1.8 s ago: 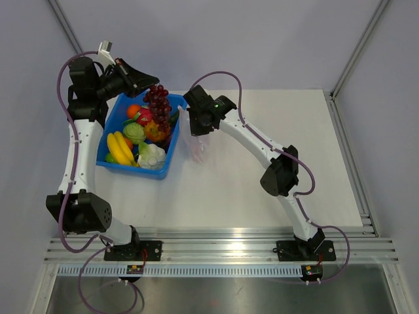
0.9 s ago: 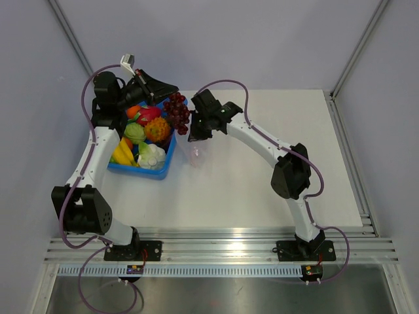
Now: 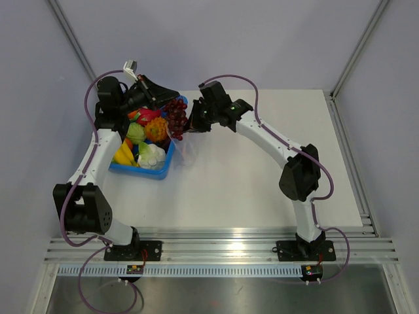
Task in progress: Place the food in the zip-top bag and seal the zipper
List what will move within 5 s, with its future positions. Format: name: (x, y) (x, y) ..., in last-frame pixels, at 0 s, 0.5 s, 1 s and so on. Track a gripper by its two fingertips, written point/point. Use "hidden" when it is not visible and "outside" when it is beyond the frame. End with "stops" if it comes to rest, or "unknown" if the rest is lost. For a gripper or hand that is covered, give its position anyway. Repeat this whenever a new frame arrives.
clear zip-top bag: (184, 143) (186, 140) (198, 141) (203, 140) (204, 139) (204, 139) (204, 139) (204, 139) (204, 141) (206, 139) (207, 133)
bunch of red grapes: (176, 118) (177, 123) (179, 137) (184, 144) (185, 145) (185, 145) (185, 145) (185, 145) (185, 145) (186, 146) (191, 146)
robot's left gripper: (179, 92)/(179, 92) (180, 100)/(180, 100) (183, 112)/(185, 109) (184, 114)/(189, 110) (163, 122)/(169, 117) (169, 132)/(176, 128) (173, 132)/(179, 129) (175, 131)/(180, 129) (181, 132)/(181, 132) (183, 133)/(183, 133) (186, 134)/(186, 134)
robot's right gripper: (184, 131)/(184, 131) (185, 127)/(185, 127) (187, 124)/(187, 124) (185, 125)/(185, 125) (184, 126)/(184, 126) (183, 125)/(183, 125) (183, 125)/(183, 125) (182, 126)/(182, 126) (181, 126)/(181, 126) (183, 125)/(183, 125) (193, 117)/(193, 117)

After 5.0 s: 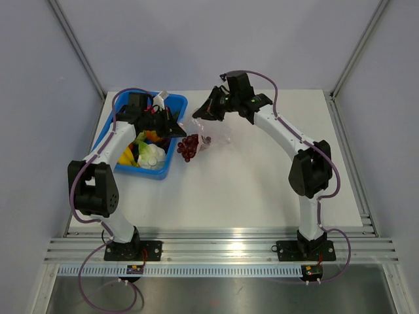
clear zip-top bag: (208, 132) (206, 130) (204, 132) (200, 135) (212, 129) (213, 142) (213, 142) (213, 142) (213, 143) stops
bunch of red grapes: (192, 146) (201, 144) (207, 138) (206, 149) (224, 142) (221, 160) stops
white cauliflower: (151, 156) (151, 156) (151, 156) (151, 156) (151, 156) (151, 156) (151, 156) (151, 157) (151, 157) (146, 146) (158, 121)
robot's left gripper: (187, 134)/(187, 134) (194, 132)/(194, 132) (194, 122)/(194, 122) (190, 111)/(190, 111) (191, 111)/(191, 111) (170, 120)/(183, 116) (118, 125)/(139, 116) (135, 147)/(156, 141) (138, 153)/(157, 147) (143, 146)/(150, 143) (145, 108)/(154, 106)
robot's right gripper: (194, 116)/(194, 116) (200, 112)/(200, 112) (207, 113)/(207, 113) (211, 117)/(211, 117) (217, 114)/(217, 114) (217, 134)/(217, 134) (216, 132)/(216, 132) (215, 133)/(215, 133) (214, 134)/(214, 134) (213, 135)/(213, 135) (208, 136)/(208, 136)

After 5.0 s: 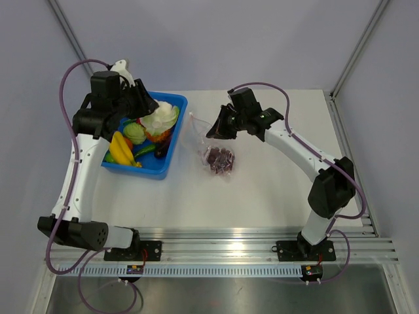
clear zip-top bag: (210, 145) (210, 145) (210, 146) (211, 149) (211, 152) (211, 152) (212, 152) (211, 146) (212, 140) (226, 138) (225, 141)
bunch of red grapes: (220, 160) (220, 160) (221, 160) (224, 162) (228, 163) (229, 164) (229, 164) (217, 158) (209, 153) (231, 156) (234, 158)
white cauliflower: (160, 118) (194, 126) (198, 135) (200, 143) (203, 151) (202, 151) (203, 151) (208, 150) (216, 149) (234, 147) (236, 150)
robot's left gripper: (148, 106)/(157, 104) (182, 111)/(188, 113) (192, 123)/(196, 124) (192, 132)/(197, 133) (195, 133)/(208, 136) (178, 133)/(186, 134) (178, 148)/(185, 148) (188, 132)/(188, 132) (196, 133)/(196, 133) (197, 124)/(197, 124) (189, 128)/(199, 128)
robot's right gripper: (208, 136)/(208, 136) (207, 136)/(207, 136) (208, 137)/(208, 137) (209, 134)/(209, 134) (206, 133)/(206, 133) (206, 133)/(206, 133) (206, 133)/(206, 133) (217, 121)/(217, 121) (226, 130)/(226, 130) (235, 116)/(235, 116) (232, 124)/(232, 124)

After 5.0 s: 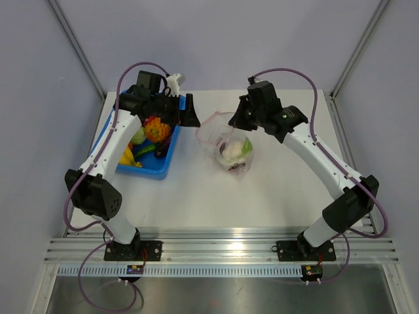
clear zip-top bag: (225, 141) (222, 142) (222, 143) (222, 145) (222, 145) (216, 143) (209, 141) (203, 144) stops
bunch of red grapes: (234, 158) (229, 158) (228, 158) (228, 158) (228, 158) (228, 158) (227, 158) (221, 156) (221, 155) (221, 156) (219, 158)
white cauliflower: (236, 150) (232, 153) (231, 156) (231, 157) (231, 157) (226, 155) (221, 153) (209, 153) (209, 156) (214, 154) (212, 154)
green cabbage: (134, 133) (134, 133) (134, 133) (135, 134) (135, 134) (143, 125) (152, 115) (165, 117) (179, 124) (185, 130) (192, 139)
bunch of yellow bananas: (121, 150) (121, 150) (121, 150) (121, 150) (122, 150) (126, 151) (129, 152) (139, 154) stops
robot's left gripper: (182, 122)/(199, 125) (126, 118)/(148, 112) (123, 129)/(143, 122) (123, 133)/(142, 126) (128, 132)/(138, 128) (115, 110)/(127, 107) (142, 111)/(154, 109) (154, 111)/(164, 109) (170, 120)/(179, 119) (177, 124)/(185, 122) (187, 134)/(201, 131)
robot's right gripper: (230, 123)/(230, 123) (221, 127)/(221, 127) (218, 130)/(218, 130) (217, 132)/(217, 132) (217, 131)/(217, 131) (216, 131)/(216, 131) (198, 122)/(198, 122) (183, 124)/(183, 124) (190, 131)/(190, 131) (197, 128)/(197, 128) (194, 124)/(194, 124)

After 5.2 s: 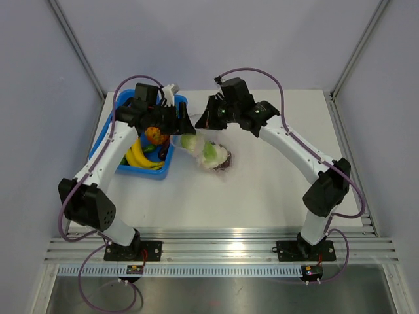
clear zip-top bag: (204, 144) (205, 143) (207, 135) (211, 135) (212, 141) (210, 142) stops
bunch of red grapes: (219, 158) (222, 158) (213, 151) (207, 153) (213, 159) stops
green cabbage: (192, 142) (194, 144) (199, 135) (208, 130) (210, 135) (208, 136) (208, 136) (208, 137) (207, 137) stops
robot's left gripper: (183, 132)/(196, 132) (173, 135)/(188, 135) (189, 132)/(189, 132) (186, 127)/(197, 128) (128, 120)/(143, 115) (119, 142)/(135, 136) (135, 146)/(138, 145) (134, 136)/(139, 134) (132, 132)/(137, 130) (117, 142)/(137, 133) (117, 143)/(135, 133)
robot's right gripper: (197, 126)/(197, 126) (204, 125)/(204, 125) (214, 119)/(214, 119) (229, 118)/(229, 118) (221, 128)/(221, 128) (219, 128)/(219, 128) (217, 128)/(217, 128) (216, 128)/(216, 128) (216, 128)/(216, 128) (215, 129)/(215, 129) (213, 131)/(213, 131)

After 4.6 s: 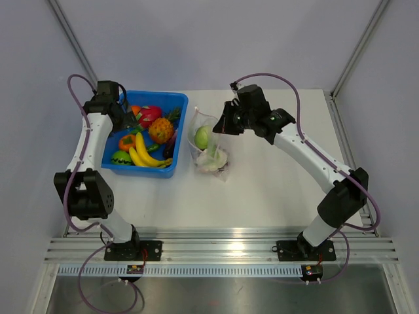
orange persimmon: (128, 143) (128, 143) (127, 144) (126, 140) (129, 124) (158, 121) (183, 126) (194, 136) (194, 152) (198, 154) (206, 150)
robot's left gripper: (113, 135)/(132, 127) (117, 143)/(135, 131) (119, 149)/(135, 137) (121, 148)/(135, 138) (117, 126)/(134, 116) (146, 121)/(166, 117) (176, 126)/(193, 127) (185, 135)/(204, 134) (179, 119)/(190, 120) (182, 135)/(191, 134) (195, 129)/(195, 129)
robot's right gripper: (214, 130)/(214, 130) (213, 132)/(213, 132) (211, 132)/(211, 132) (210, 133)/(210, 133) (210, 133)/(210, 133) (210, 133)/(210, 133) (208, 130)/(208, 130) (209, 130)/(209, 130) (209, 131)/(209, 131) (212, 132)/(212, 132) (216, 141)/(228, 135)

